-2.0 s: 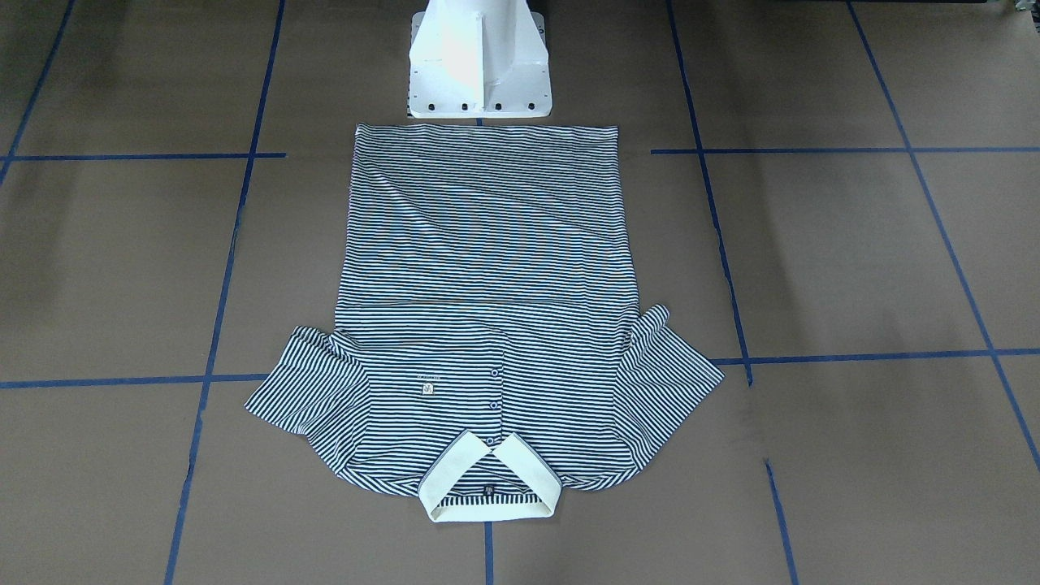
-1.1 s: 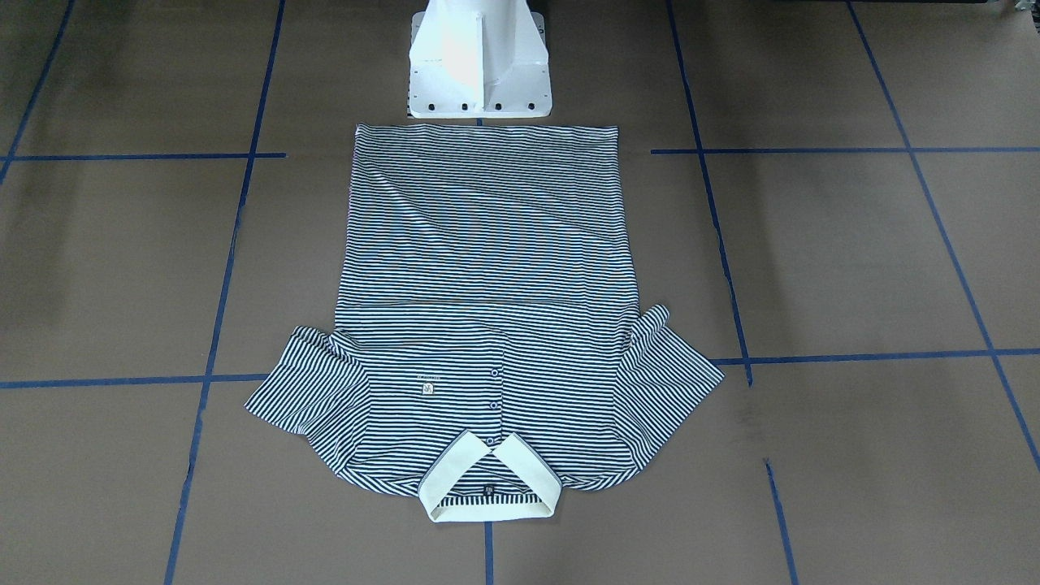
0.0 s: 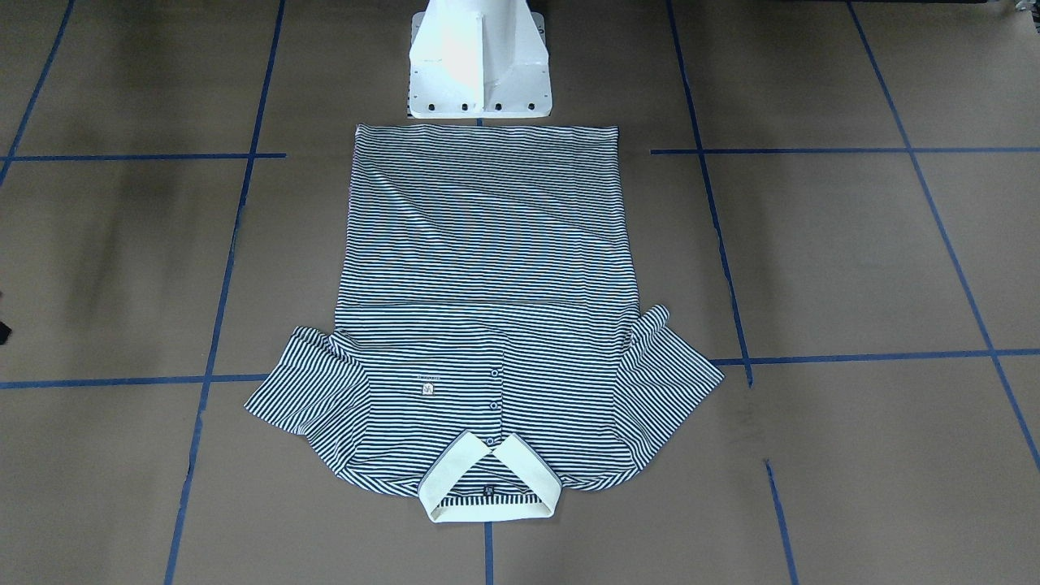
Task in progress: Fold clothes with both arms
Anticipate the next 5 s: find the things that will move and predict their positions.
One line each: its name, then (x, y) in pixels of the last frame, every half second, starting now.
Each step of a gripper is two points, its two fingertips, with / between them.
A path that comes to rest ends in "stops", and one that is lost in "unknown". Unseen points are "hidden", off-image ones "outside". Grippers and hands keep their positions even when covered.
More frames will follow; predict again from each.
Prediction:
robot's right gripper: (3, 342)/outside (212, 396)/(145, 405) (266, 415)/(213, 422) (269, 414)/(228, 418) (272, 406)/(235, 410) (270, 403)/(236, 406) (259, 400)/(259, 400) (288, 382)/(288, 382) (396, 393)/(396, 393) (437, 401)/(436, 401) (463, 405)/(425, 397)

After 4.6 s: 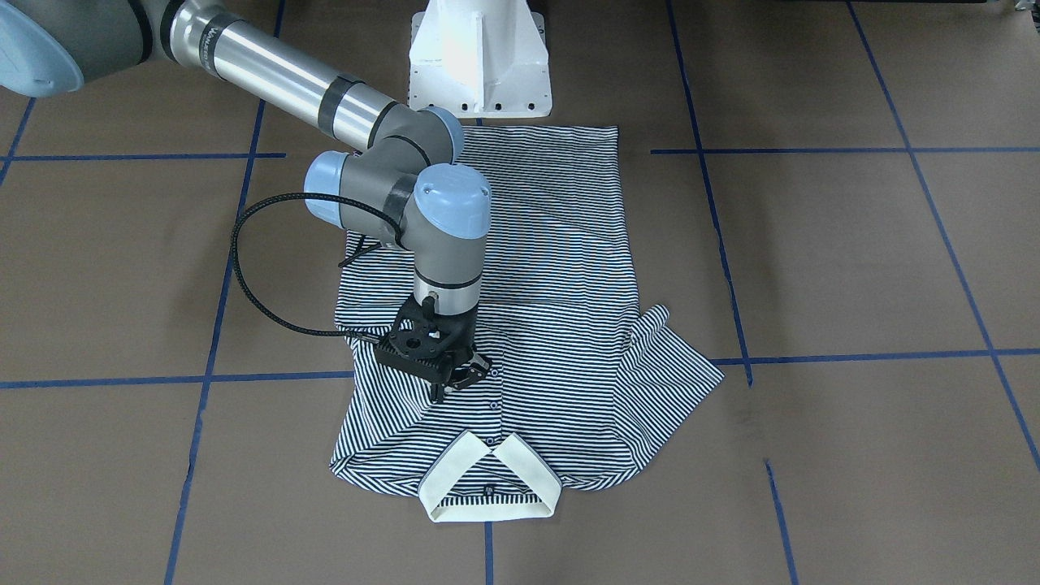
robot's left gripper: outside outside outside/(996, 287) (957, 353)/(890, 327) (798, 364)/(751, 354) (753, 370)/(713, 366) (745, 382)/(712, 381) (734, 378)/(702, 376) (727, 375)/(697, 373) (724, 378)/(702, 377) (710, 380)/(709, 380)
robot's right gripper: (441, 400)/(438, 399) (462, 409)/(412, 400) (319, 439)/(241, 444) (55, 437)/outside outside outside outside outside outside stops

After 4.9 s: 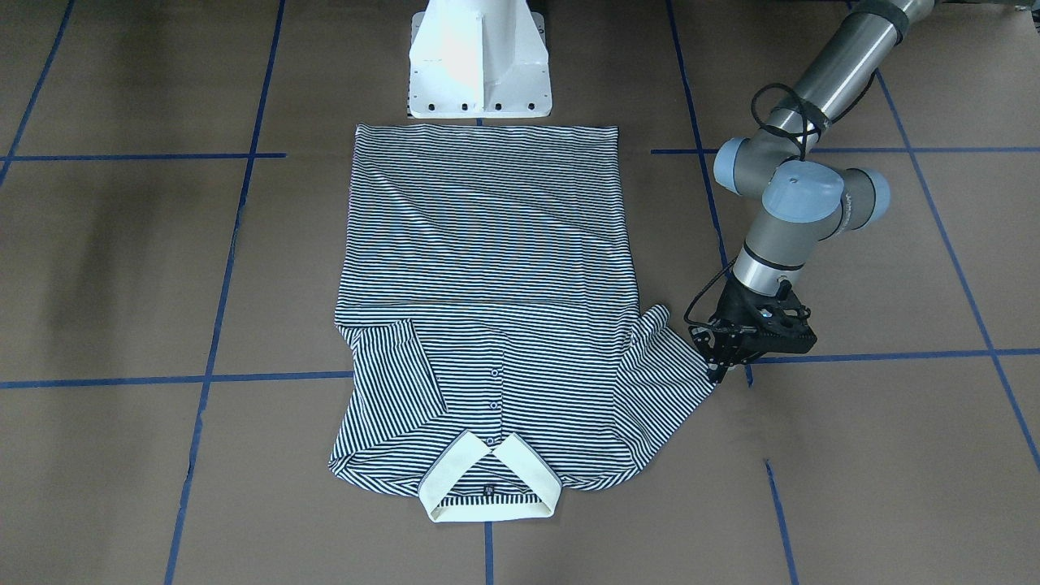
robot's left gripper: (712, 380)/(712, 380) (686, 375)/(685, 375) (602, 367)/(601, 367) (561, 379)/(559, 379) (579, 359)/(532, 354) (617, 305)/(557, 289) (647, 238)/(590, 221) (646, 175)/(599, 166) (621, 140)/(594, 138) stops
robot's right gripper: outside outside outside outside outside (161, 302)/(91, 316) (336, 191)/(279, 194) (383, 135)/(339, 134) (390, 124)/(347, 123) stops

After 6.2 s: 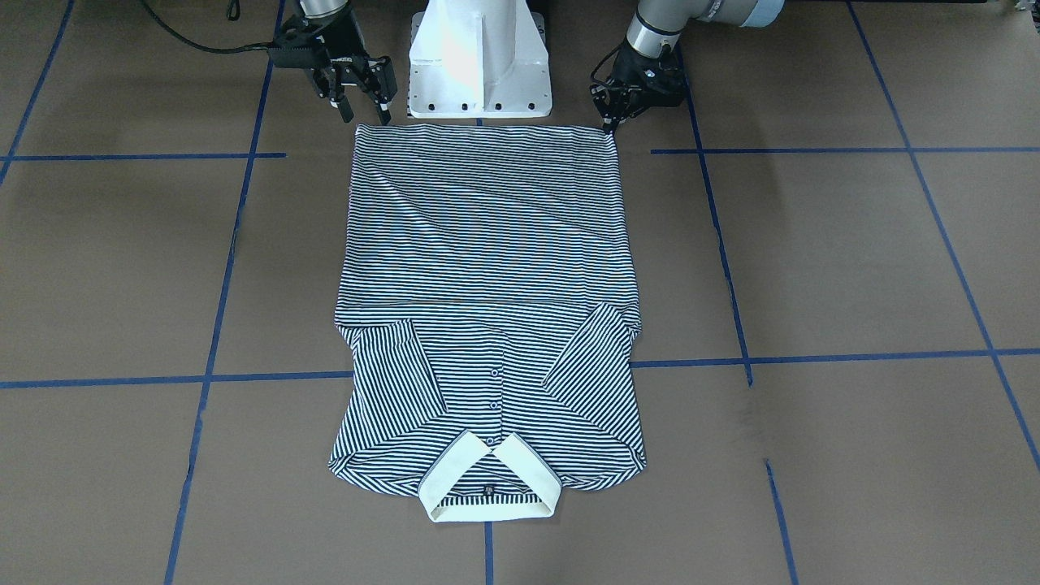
striped polo shirt with white collar: (489, 320) (488, 321) (488, 322) (488, 322) (488, 322) (485, 308) (481, 289) (479, 251) (481, 240) (483, 270) (485, 295)
robot's left gripper: (602, 132)/(601, 132) (594, 123)/(593, 123) (593, 122)/(592, 122) (594, 123)/(593, 123) (594, 123)/(594, 123) (595, 123)/(594, 123) (592, 109)/(592, 109) (599, 20)/(598, 19) (595, 38)/(594, 38) (624, 150)/(623, 150) (642, 243)/(641, 243)
robot's right gripper: (380, 130)/(350, 125) (376, 135)/(349, 130) (374, 137)/(351, 132) (374, 137)/(352, 132) (374, 136)/(353, 132) (365, 134)/(364, 134) (360, 114)/(359, 114) (332, 31)/(331, 31) (325, 32)/(324, 32) (330, 120)/(329, 120) (343, 248)/(342, 248)

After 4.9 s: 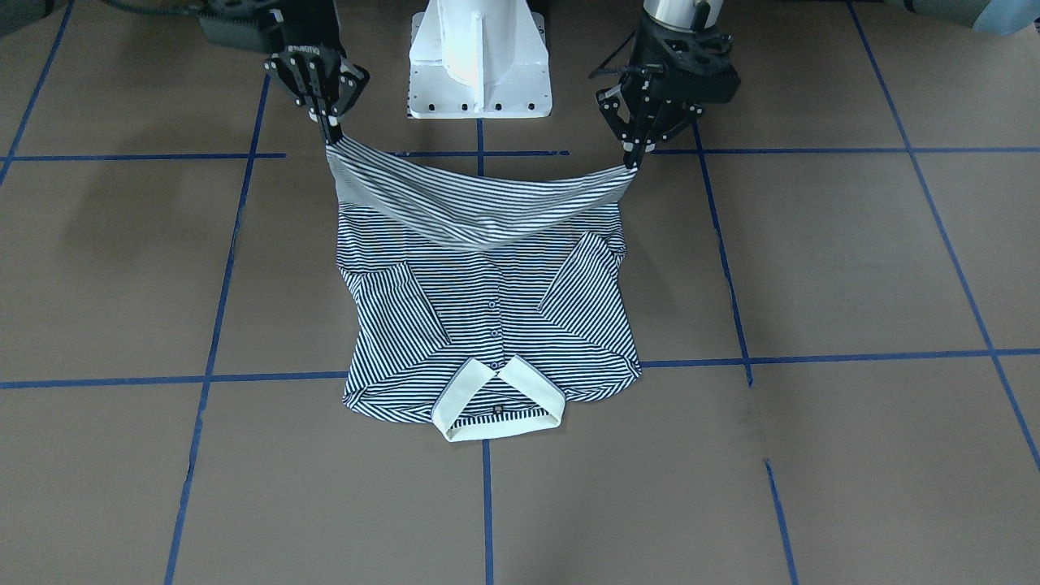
striped polo shirt with white collar: (484, 292) (486, 301) (488, 310) stops
robot's left gripper: (643, 217)/(641, 217) (643, 307)/(642, 307) (653, 343)/(652, 343) (656, 357)/(655, 357) (658, 354)/(645, 353) (682, 310)/(628, 298) (683, 269)/(629, 254) (645, 241)/(603, 232) (627, 232)/(599, 228) (628, 228)/(601, 225) (619, 226)/(604, 224)
robot's right gripper: (343, 217)/(342, 217) (343, 323)/(342, 322) (342, 370)/(341, 370) (336, 374)/(335, 373) (344, 380)/(321, 372) (330, 372)/(269, 363) (300, 363)/(235, 359) (292, 364)/(226, 361) stops

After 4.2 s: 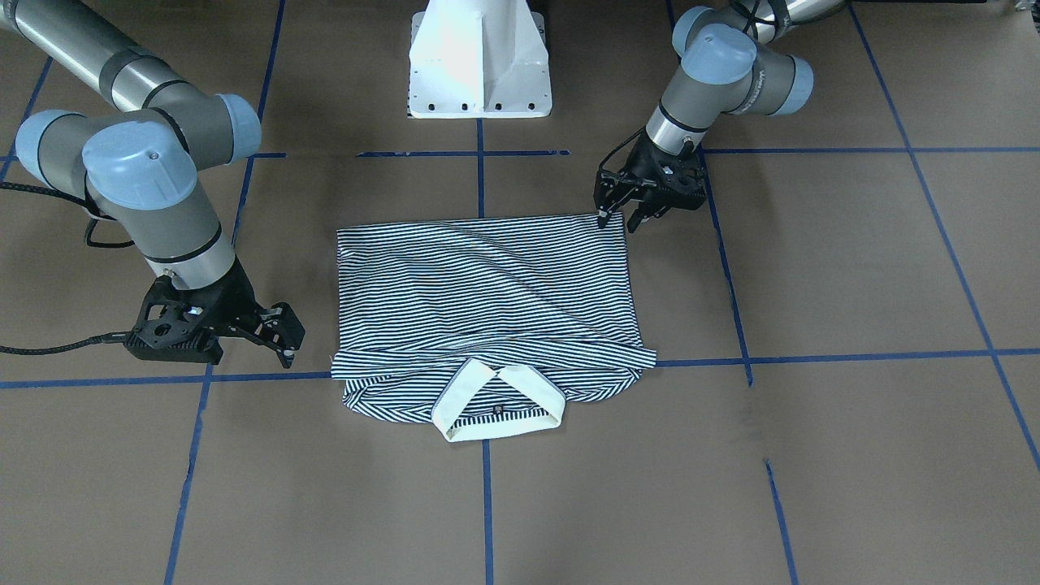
striped polo shirt with white collar: (489, 317) (489, 317) (489, 317) (511, 320) (543, 325) (581, 362) (619, 399) (630, 409) stops
robot's left gripper: (627, 231)/(600, 227) (626, 227)/(602, 224) (613, 225)/(609, 225) (636, 219)/(636, 218) (710, 296)/(710, 296) (774, 473)/(774, 473) (805, 525)/(789, 524) (859, 520)/(787, 502) stops
robot's right gripper: (288, 365)/(222, 362) (287, 365)/(221, 362) (286, 365)/(220, 362) (286, 365)/(220, 362) (285, 366)/(220, 362) (286, 366)/(221, 362) (299, 366)/(235, 360) (400, 381)/(348, 366) (483, 398)/(450, 384) (506, 394)/(478, 382) (508, 389)/(477, 376)

